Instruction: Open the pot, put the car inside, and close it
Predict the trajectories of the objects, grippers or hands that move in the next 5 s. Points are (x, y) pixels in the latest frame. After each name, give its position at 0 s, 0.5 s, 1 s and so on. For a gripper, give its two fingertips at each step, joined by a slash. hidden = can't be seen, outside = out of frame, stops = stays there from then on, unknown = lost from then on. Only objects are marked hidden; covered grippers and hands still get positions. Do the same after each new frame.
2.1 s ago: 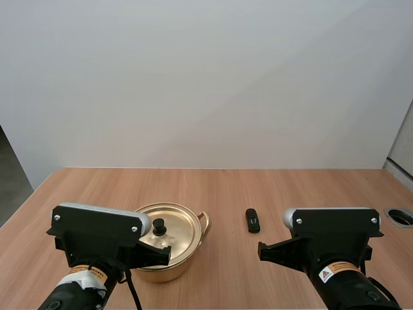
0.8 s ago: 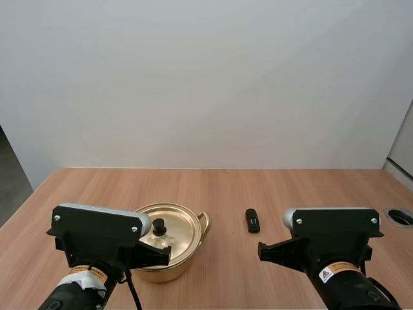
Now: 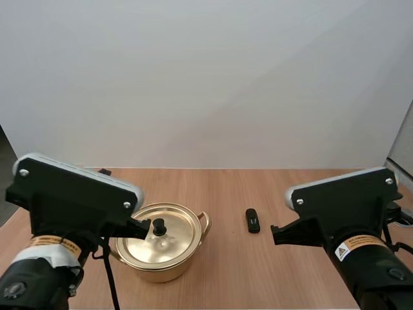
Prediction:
gold pot lid with black knob: (159, 236) (159, 236) (159, 236) (159, 236) (159, 236) (156, 231) (158, 176) (161, 110) (164, 56) stops
robot's left gripper: (105, 182)/(105, 182) (124, 175)/(124, 175) (148, 195)/(148, 195) (141, 211)/(159, 219) (144, 225)/(161, 232) (146, 225)/(157, 230) (161, 184)/(172, 188) (140, 67)/(157, 71) stops
robot's right gripper: (301, 205)/(301, 205) (304, 199)/(304, 199) (264, 208)/(264, 208) (261, 207)/(261, 207) (260, 207)/(260, 207) (261, 207)/(261, 207) (266, 207)/(266, 207) (263, 187)/(267, 186) (243, 208)/(266, 204) (239, 220)/(259, 216) (239, 234)/(259, 230)

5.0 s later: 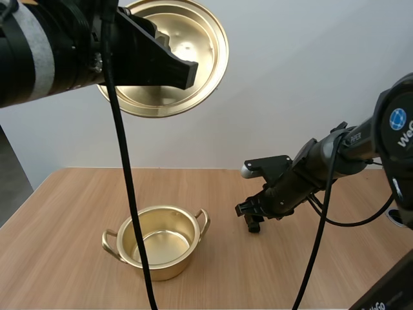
gold pot lid with black knob: (163, 57) (160, 57) (156, 57) (153, 51) (151, 48) (149, 51) (148, 85) (154, 189) (156, 228) (157, 234) (157, 234)
small black toy car: (252, 220) (252, 220) (253, 221) (217, 178) (176, 197) (168, 231) (175, 244) (174, 243) hidden hidden hidden
robot's left gripper: (138, 65)/(154, 69) (135, 66)/(151, 70) (134, 67)/(150, 70) (127, 62)/(144, 66) (128, 60)/(144, 62) (127, 60)/(144, 63) (128, 90)/(143, 93) (144, 193)/(155, 196) (147, 226)/(156, 230) (145, 232)/(165, 243) (148, 165)/(174, 181)
robot's right gripper: (239, 234)/(259, 230) (240, 241)/(256, 237) (243, 241)/(255, 238) (214, 197)/(225, 192) (153, 236)/(163, 228) (168, 250)/(177, 241) (190, 215)/(190, 215) (251, 161)/(251, 161) (252, 158)/(252, 158) (252, 159)/(252, 159) (255, 165)/(255, 165)

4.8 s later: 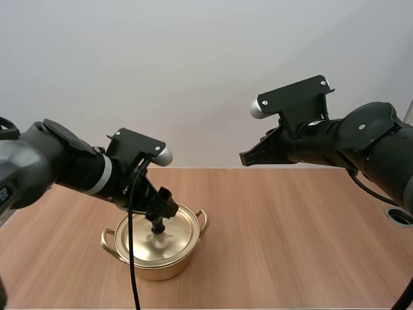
robot's left gripper: (146, 202)/(169, 214) (123, 143)/(157, 152) (106, 141)/(145, 148) (93, 214)/(128, 214) (98, 214)/(132, 215) (89, 198)/(126, 199) (97, 207)/(133, 210) (119, 231)/(119, 231) (118, 228)/(118, 228) (118, 226)/(118, 226) unknown
robot's right gripper: (252, 159)/(252, 159) (271, 175)/(271, 175) (302, 168)/(302, 168) (308, 163)/(308, 163) (306, 166)/(306, 166) (285, 178)/(285, 178) (266, 226)/(266, 226) (276, 236)/(276, 236) (282, 237)/(282, 237) (282, 237)/(282, 237) unknown

